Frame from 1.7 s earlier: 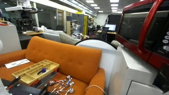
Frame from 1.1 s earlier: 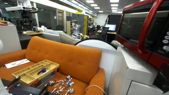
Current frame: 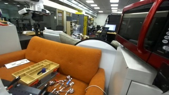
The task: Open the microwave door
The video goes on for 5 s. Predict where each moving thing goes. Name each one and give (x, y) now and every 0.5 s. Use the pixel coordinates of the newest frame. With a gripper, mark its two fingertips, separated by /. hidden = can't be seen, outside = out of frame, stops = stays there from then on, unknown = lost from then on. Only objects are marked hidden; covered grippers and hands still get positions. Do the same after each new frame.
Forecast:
black robot gripper: (36, 36)/(39, 35) (39, 36)/(41, 35) (44, 38)/(46, 36) (52, 40)/(56, 38) (57, 40)/(62, 38) (61, 40)/(67, 37) (66, 40)/(74, 37) (70, 40)/(79, 37) (71, 39)/(81, 36) (79, 37)/(92, 36) (85, 41)/(101, 40)

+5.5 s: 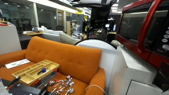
black robot gripper: (88, 40)/(105, 40) (91, 37)/(111, 37) (95, 34)/(117, 34) (105, 33)/(131, 33) (115, 33)/(145, 33) (125, 32)/(154, 34) (123, 30)/(151, 34) (127, 32)/(148, 36) (132, 36)/(147, 38) (136, 38)/(145, 40) (136, 38)/(144, 39)

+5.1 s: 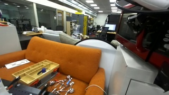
red-framed microwave door: (140, 28) (135, 28) (127, 27) (120, 25) (114, 24) (109, 23) (107, 22) (104, 22) (101, 22) (95, 21) (90, 21)
red microwave body: (149, 34) (148, 34) (148, 34) (147, 34) (147, 34) (147, 34) (147, 34) (147, 34) (147, 34) (145, 33) (143, 32)
black robot gripper: (135, 37)/(144, 39) (127, 35)/(134, 36) (116, 33)/(122, 34) (108, 32)/(113, 32) (101, 31)/(105, 31) (94, 29)/(99, 28) (89, 28)/(94, 27) (84, 27)/(90, 25) (78, 27)/(85, 24) (69, 26)/(78, 23) (61, 25)/(72, 23)

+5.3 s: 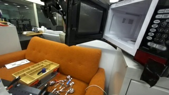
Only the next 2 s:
red-framed microwave door: (87, 21) (87, 21) (88, 22) (94, 24) (98, 24)
black robot gripper: (55, 25)/(67, 22) (55, 25)/(67, 22) (59, 25)/(71, 23) (69, 30)/(82, 28) (74, 32)/(87, 31)

